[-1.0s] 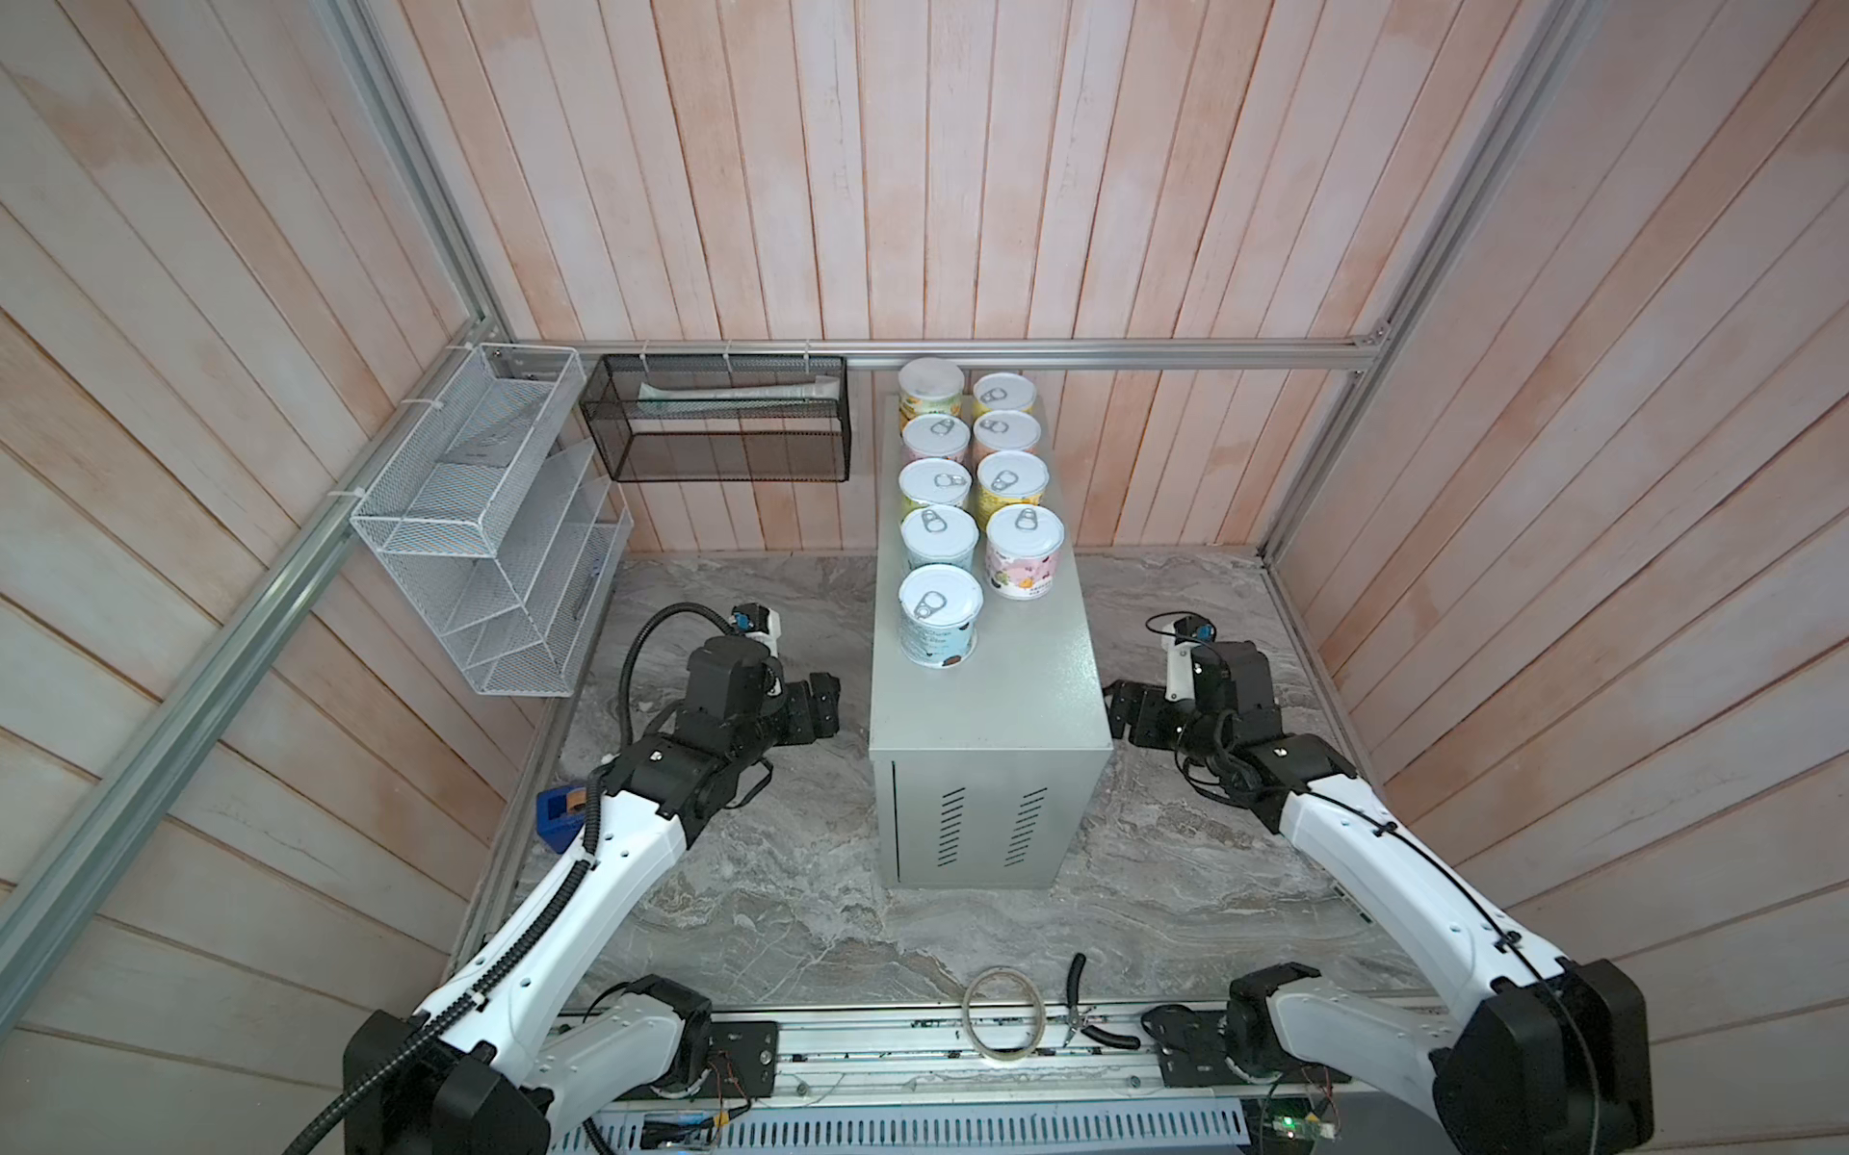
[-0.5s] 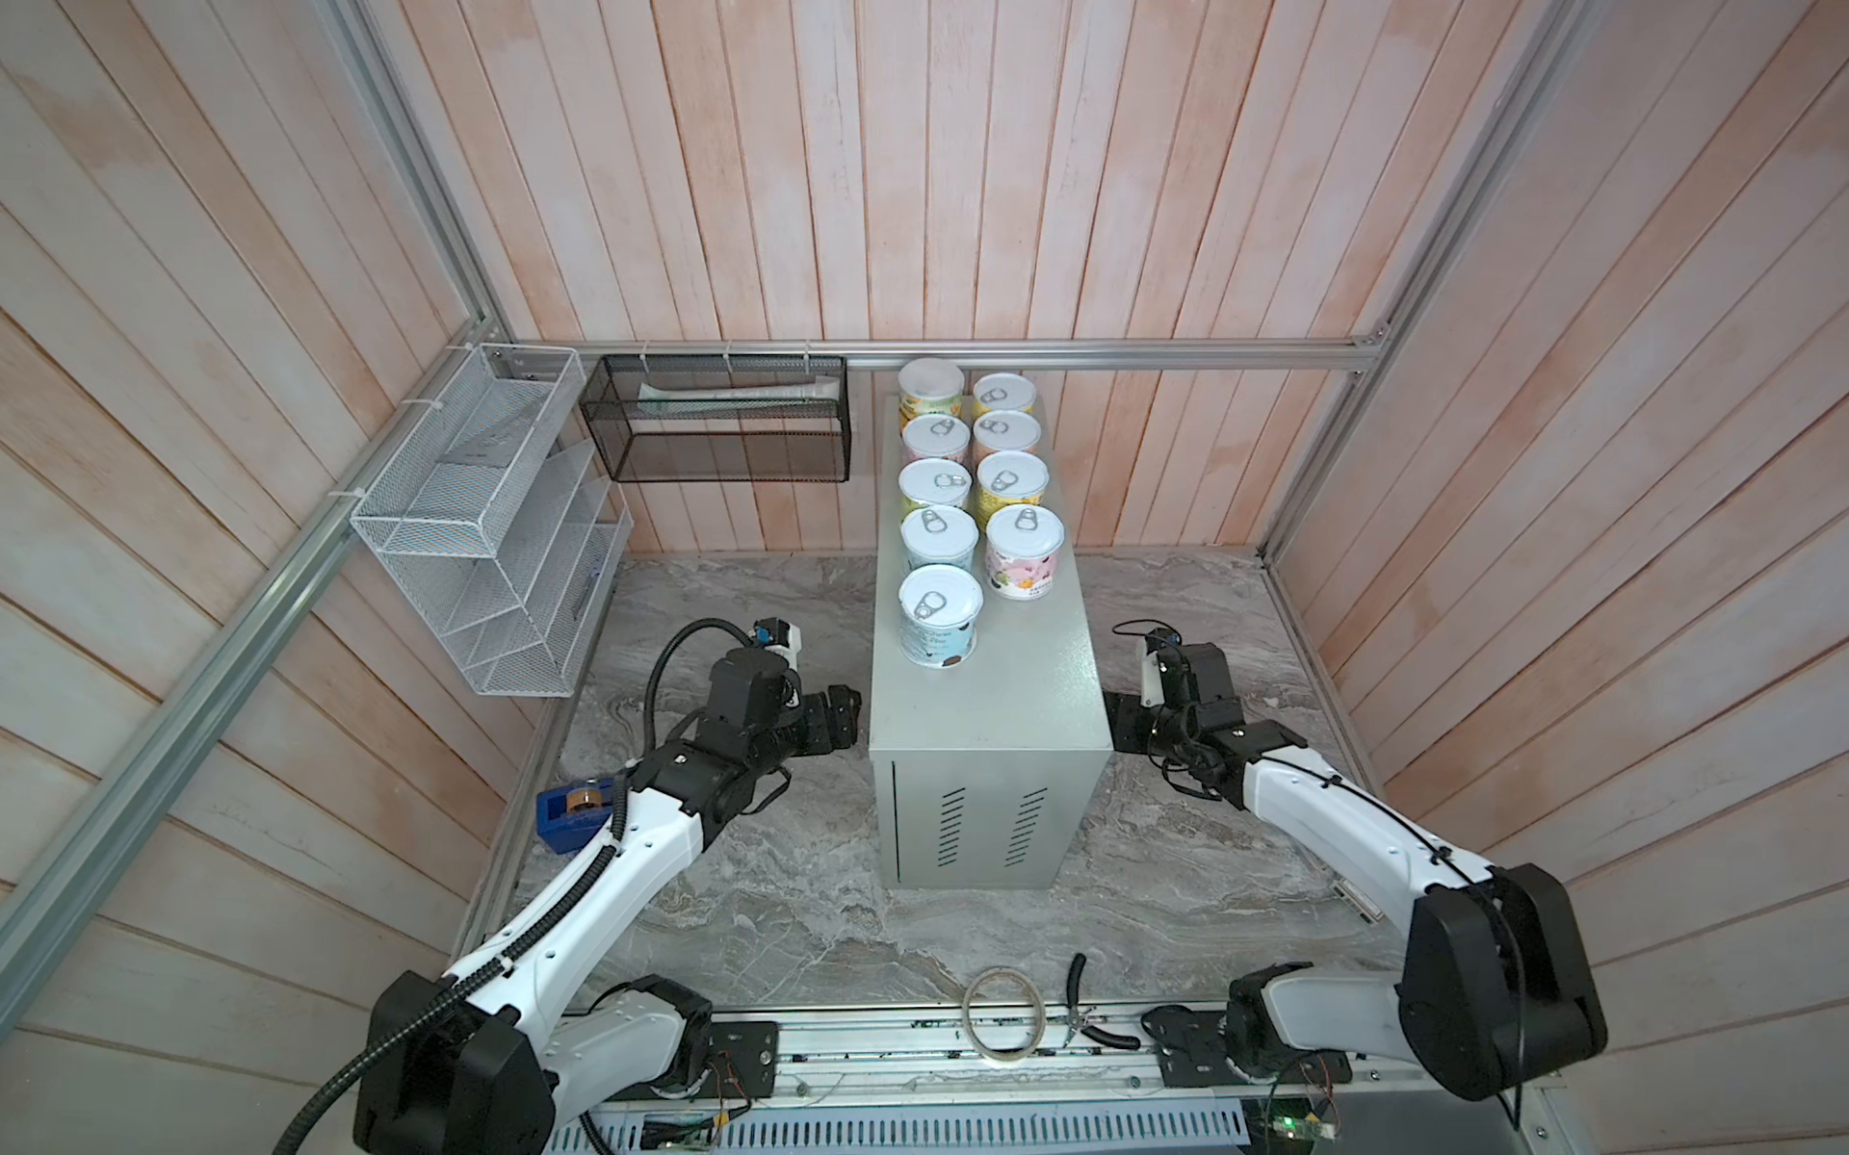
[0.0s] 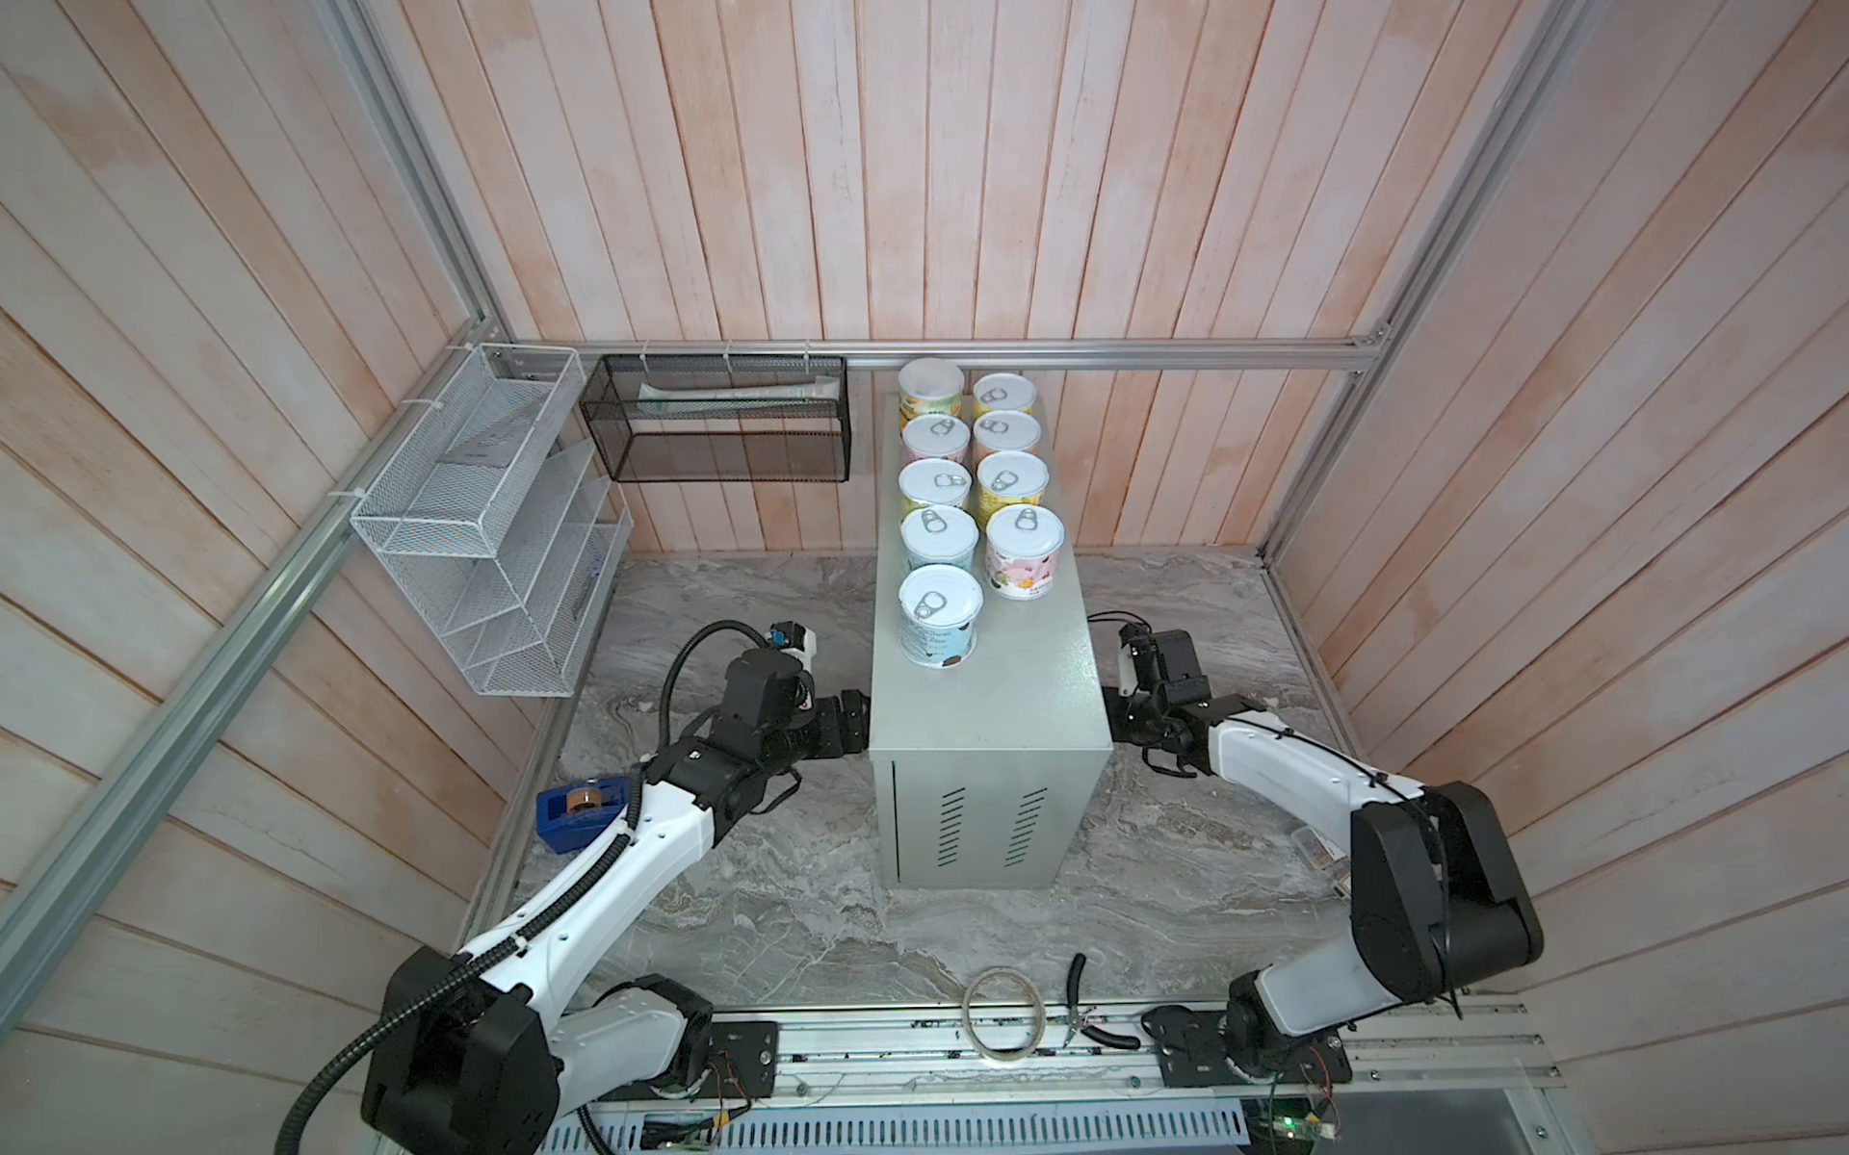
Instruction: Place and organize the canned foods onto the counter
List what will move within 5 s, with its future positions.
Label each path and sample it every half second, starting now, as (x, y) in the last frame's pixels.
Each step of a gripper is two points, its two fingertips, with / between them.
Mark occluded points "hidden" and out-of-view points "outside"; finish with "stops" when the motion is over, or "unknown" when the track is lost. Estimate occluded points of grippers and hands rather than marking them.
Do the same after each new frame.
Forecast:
pale blue can with pull-tab lid: hidden hidden hidden hidden hidden hidden (1196, 627) (1127, 615) (1064, 609) (1039, 609) (1032, 609)
robot's right gripper: (1068, 710)/(1130, 714) (1057, 712)/(1114, 716) (1057, 713)/(1112, 716) (1058, 714)/(1108, 716) (1065, 713)/(1111, 715) (1119, 691)/(1173, 693) (1166, 624)/(1232, 624) (1086, 610)/(1151, 597) (1027, 610)/(1090, 589) (1002, 618)/(1063, 595) (994, 612)/(1055, 589)

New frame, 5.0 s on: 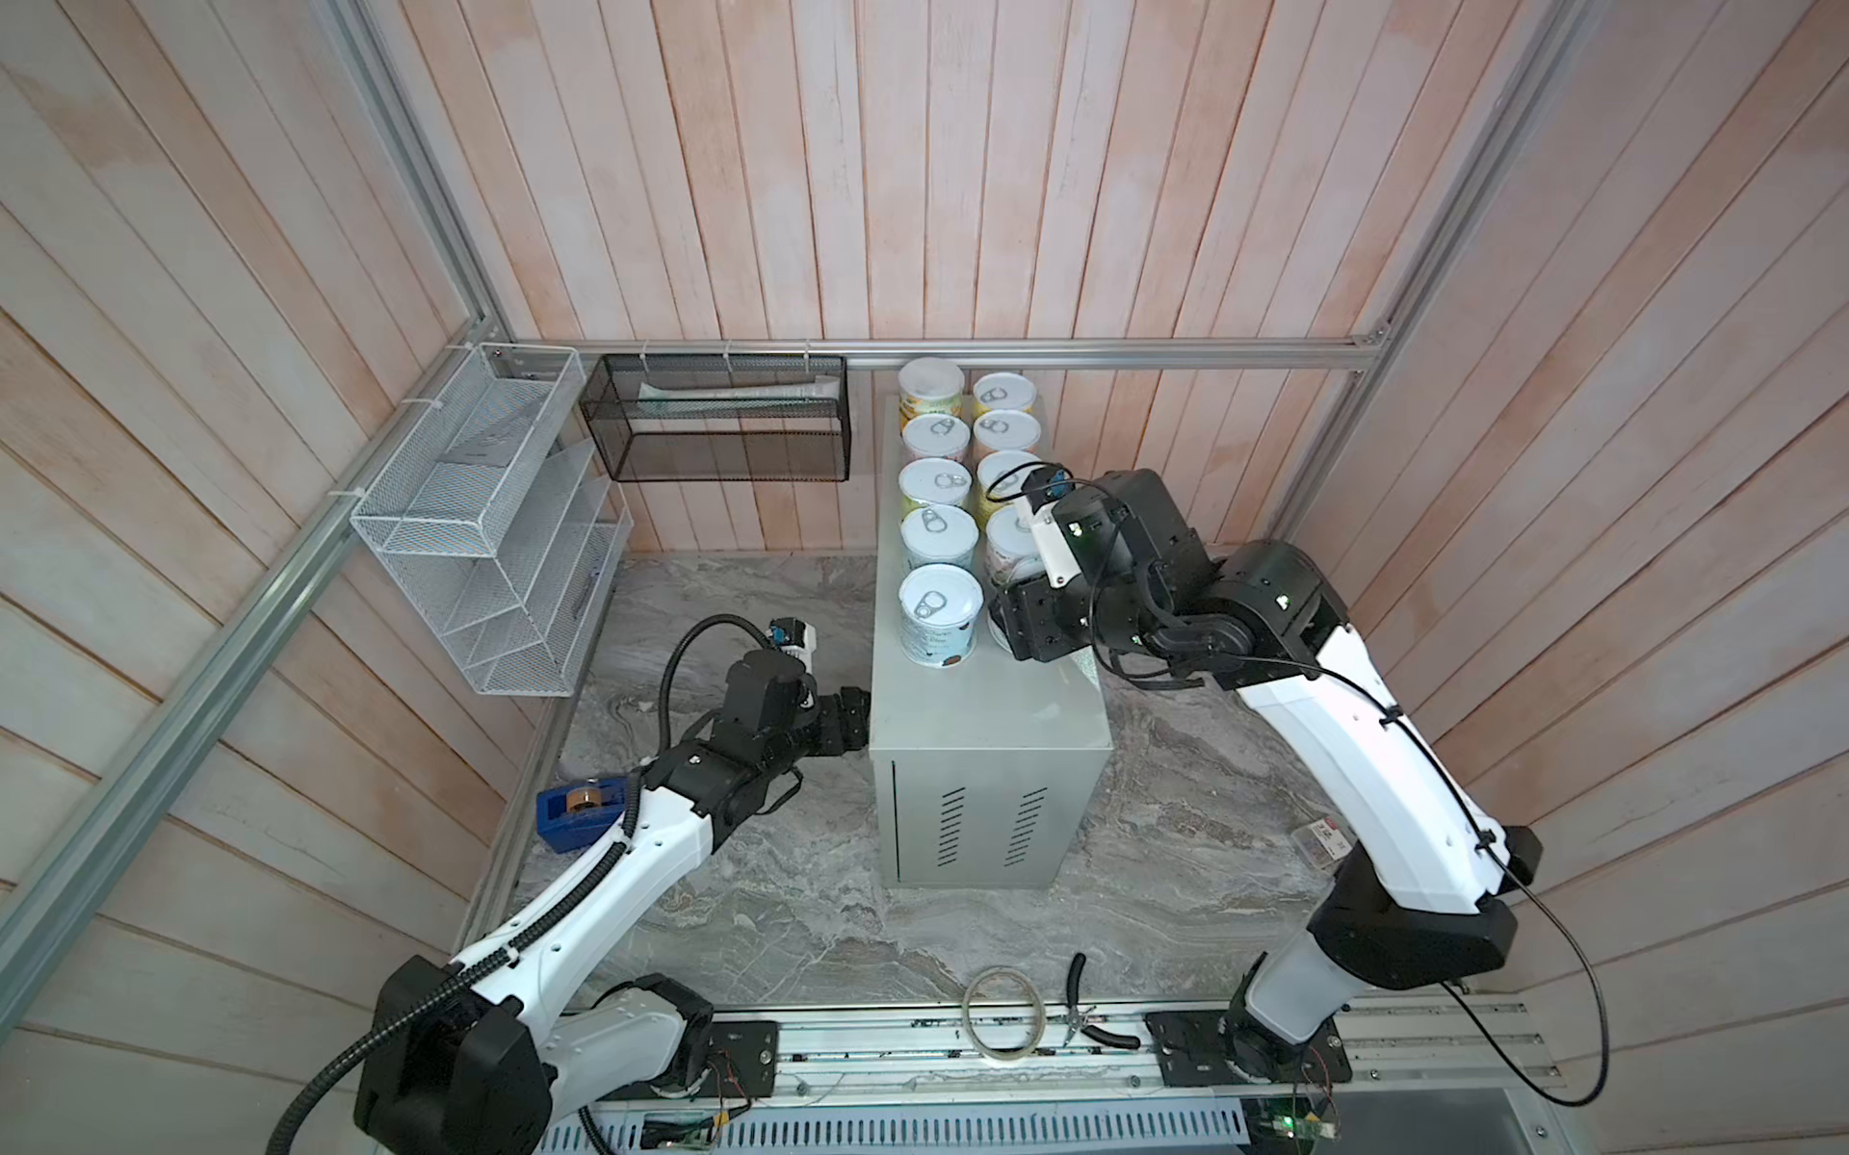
robot's left gripper: (808, 701)/(869, 699) (808, 701)/(869, 700) (808, 701)/(869, 700) (808, 702)/(869, 701) (808, 701)/(869, 700) (792, 696)/(855, 693) (751, 705)/(824, 694) (695, 739)/(772, 729) (651, 755)/(726, 739) (658, 717)/(729, 704) (658, 713)/(729, 700)
robot's right gripper: (994, 611)/(1055, 589) (993, 610)/(1054, 587) (985, 610)/(1053, 584) (989, 583)/(1059, 559) (1067, 579)/(1142, 561) (1147, 609)/(1225, 606) (1148, 664)/(1234, 668) (1201, 714)/(1277, 733) (1191, 716)/(1265, 729) (1189, 703)/(1262, 715) (1192, 697)/(1265, 710)

